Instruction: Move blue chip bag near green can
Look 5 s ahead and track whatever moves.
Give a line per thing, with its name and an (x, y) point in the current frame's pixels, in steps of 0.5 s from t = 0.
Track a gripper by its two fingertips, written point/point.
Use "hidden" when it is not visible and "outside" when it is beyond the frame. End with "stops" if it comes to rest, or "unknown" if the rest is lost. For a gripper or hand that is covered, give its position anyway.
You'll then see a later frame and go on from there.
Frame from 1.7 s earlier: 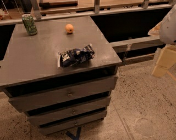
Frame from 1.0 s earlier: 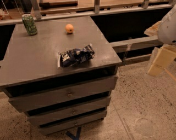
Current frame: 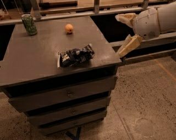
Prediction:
blue chip bag: (76, 56) (76, 56) (76, 56) (76, 56) (76, 56) (76, 56) (76, 56) (73, 55) (72, 55) (73, 54) (74, 55)
robot gripper: (116, 17)/(117, 56) (116, 19)/(116, 57) (112, 23)/(112, 58) (107, 28)/(107, 60) (101, 32)/(101, 62) (95, 36)/(96, 63) (90, 39)/(93, 63) (88, 44)/(89, 56) (87, 45)/(87, 49) (88, 44)/(89, 48) (88, 43)/(89, 51)

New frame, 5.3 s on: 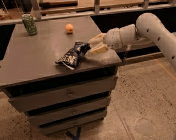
blue chip bag: (74, 56) (74, 56) (74, 56) (74, 56) (74, 56) (74, 55) (73, 54) (74, 53) (73, 50) (70, 44) (65, 38)
robot gripper: (88, 42)/(89, 54) (89, 35)/(90, 56) (90, 27)/(91, 59) (88, 26)/(90, 59) (86, 27)/(89, 59) (83, 33)/(85, 55) (81, 40)/(83, 48) (82, 41)/(83, 46) (83, 39)/(84, 43) (80, 33)/(80, 38) (75, 29)/(75, 33)

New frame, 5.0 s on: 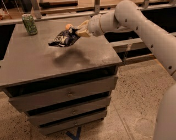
blue chip bag: (65, 38) (61, 35) (56, 31) (53, 30) (52, 30) (51, 30) (49, 30) (46, 30) (43, 30) (41, 31) (41, 32)
robot gripper: (75, 29)/(75, 33) (71, 27)/(71, 30) (65, 24)/(65, 27) (62, 22)/(62, 25) (60, 22)/(60, 25) (58, 21)/(58, 25) (56, 21)/(56, 24) (54, 21)/(54, 24) (51, 21)/(51, 25) (49, 21)/(49, 25) (48, 21)/(48, 27)

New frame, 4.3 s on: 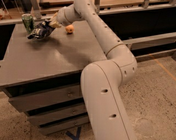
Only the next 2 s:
robot gripper: (49, 21)/(49, 25) (48, 21)/(48, 27) (48, 20)/(47, 29) (50, 17)/(48, 31) (57, 8)/(52, 35)

